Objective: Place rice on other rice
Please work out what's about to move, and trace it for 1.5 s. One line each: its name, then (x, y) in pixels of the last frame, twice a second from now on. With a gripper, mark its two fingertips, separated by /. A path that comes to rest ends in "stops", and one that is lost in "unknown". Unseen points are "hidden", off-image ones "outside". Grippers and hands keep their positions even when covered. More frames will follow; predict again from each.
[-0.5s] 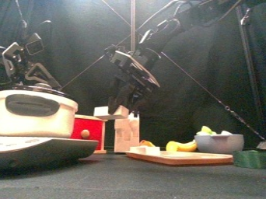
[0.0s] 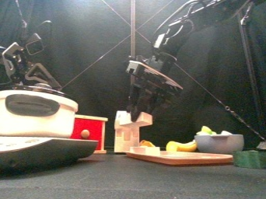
wooden rice block: (136, 120) (142, 130) (146, 138) (146, 141)
right gripper: (133, 122)/(145, 120) (138, 133)/(150, 131) (141, 142)/(155, 139) (142, 144)/(155, 142)

